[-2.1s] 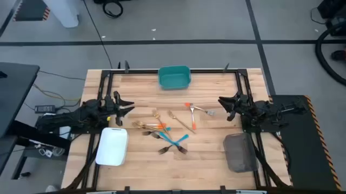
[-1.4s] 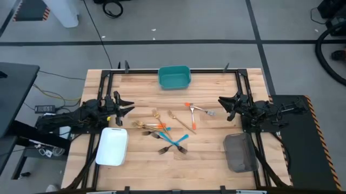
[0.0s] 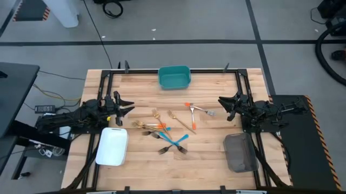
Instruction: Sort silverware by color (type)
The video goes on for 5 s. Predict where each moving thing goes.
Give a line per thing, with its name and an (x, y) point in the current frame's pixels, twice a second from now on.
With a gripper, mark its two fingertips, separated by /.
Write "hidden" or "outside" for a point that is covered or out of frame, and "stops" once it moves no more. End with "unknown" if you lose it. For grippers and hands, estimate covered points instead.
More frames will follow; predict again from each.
robot's left gripper: (134, 103)/(135, 107) (135, 104)/(135, 107) (135, 104)/(135, 107) (130, 96)/(131, 99) (132, 92)/(134, 95) (136, 85)/(138, 88) (146, 88)/(148, 91) (152, 98)/(152, 102) (152, 103)/(153, 107) (152, 110)/(152, 114) (151, 110)/(151, 114)
robot's right gripper: (218, 99)/(219, 97) (219, 98)/(220, 95) (221, 95)/(222, 92) (226, 90)/(227, 88) (220, 88)/(221, 86) (213, 85)/(214, 83) (185, 100)/(186, 98) (174, 101)/(175, 98) (174, 110)/(175, 108) (172, 119)/(173, 116) (174, 120)/(176, 115)

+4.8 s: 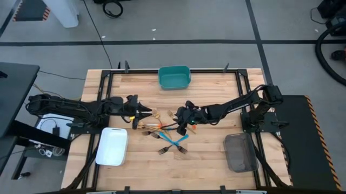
gold fork: (182, 122) (182, 122) (182, 122) (182, 122) (182, 123) (183, 124) (186, 125) (188, 124) (187, 122) (186, 118) (182, 106)
orange-handled silver fork: (193, 116) (193, 116) (193, 116) (193, 116) (194, 114) (195, 112) stops
robot's left gripper: (152, 110)/(152, 114) (151, 107)/(151, 111) (152, 106)/(153, 110) (152, 105)/(152, 109) (152, 103)/(152, 107) (152, 103)/(152, 107) (152, 106)/(152, 109) (151, 105)/(152, 109) (151, 100)/(152, 103) stops
robot's right gripper: (173, 120)/(175, 116) (174, 119)/(176, 114) (175, 119)/(177, 114) (177, 120)/(179, 116) (178, 122)/(179, 119) (180, 122)/(180, 122) (182, 124)/(182, 123) (184, 123)/(184, 123) (185, 123)/(185, 122) (183, 116)/(183, 115) (177, 105)/(177, 104)

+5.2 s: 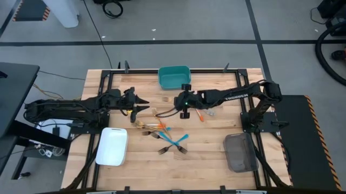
gold fork: (180, 101) (177, 93) (177, 83) (173, 76) (170, 72) (172, 74) (174, 73) (174, 72) (175, 75) (177, 78) (178, 80)
robot's left gripper: (149, 103)/(149, 107) (147, 109)/(147, 113) (148, 111)/(148, 114) (149, 102)/(149, 106) (147, 94)/(148, 98) stops
robot's right gripper: (176, 100)/(176, 99) (172, 91)/(172, 91) (171, 82)/(171, 82) (169, 72)/(169, 72) (165, 71)/(165, 70) (166, 72)/(166, 71) (166, 71)/(166, 70) (168, 70)/(169, 70) (169, 74)/(169, 74) (172, 75)/(172, 74) (174, 79)/(174, 78)

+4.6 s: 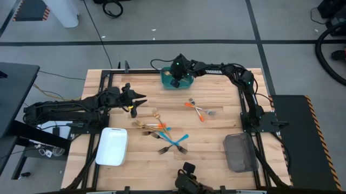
robot's left gripper: (146, 96)/(147, 100) (146, 96)/(147, 100) (146, 96)/(147, 100) (146, 97)/(147, 100) (145, 99)/(146, 102) (142, 102)/(143, 105) (140, 104)/(141, 107) stops
robot's right gripper: (173, 75)/(173, 75) (173, 81)/(174, 79) (173, 82)/(175, 78) (172, 79)/(175, 75) (169, 81)/(172, 76) (168, 89)/(170, 84) (164, 97)/(166, 91) (158, 110)/(160, 104) (158, 116)/(161, 110) (157, 120)/(160, 115) (156, 121)/(159, 116)

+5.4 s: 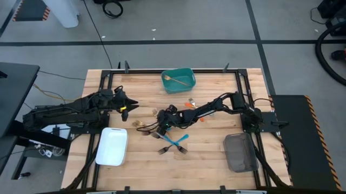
gold fork: (163, 123) (165, 122) (168, 120) (168, 119) (169, 117) (170, 110) (173, 99) (175, 88) (176, 82) (177, 77) (178, 75)
robot's right gripper: (158, 121)/(161, 116) (160, 120)/(161, 118) (162, 118)/(162, 118) (161, 117)/(161, 117) (163, 116)/(163, 115) (165, 108)/(165, 108) (168, 98)/(168, 97) (169, 88)/(169, 87) (167, 78)/(167, 77) (168, 73)/(168, 73) (172, 73)/(172, 72)

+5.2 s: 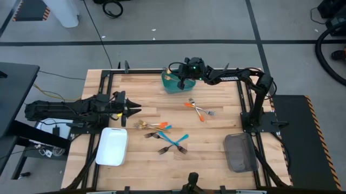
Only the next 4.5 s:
robot's left gripper: (141, 106)/(142, 109) (141, 103)/(142, 107) (141, 103)/(142, 107) (141, 103)/(142, 107) (141, 103)/(142, 107) (141, 104)/(142, 107) (141, 104)/(142, 107) (144, 106)/(144, 110) (150, 108)/(151, 112) (152, 110)/(152, 113)
robot's right gripper: (171, 73)/(171, 72) (173, 76)/(173, 75) (175, 77)/(175, 76) (175, 78)/(176, 75) (176, 76)/(178, 74) (177, 77)/(179, 75) (177, 81)/(178, 78) (173, 101)/(174, 97) (175, 115)/(176, 111) (176, 120)/(177, 116)

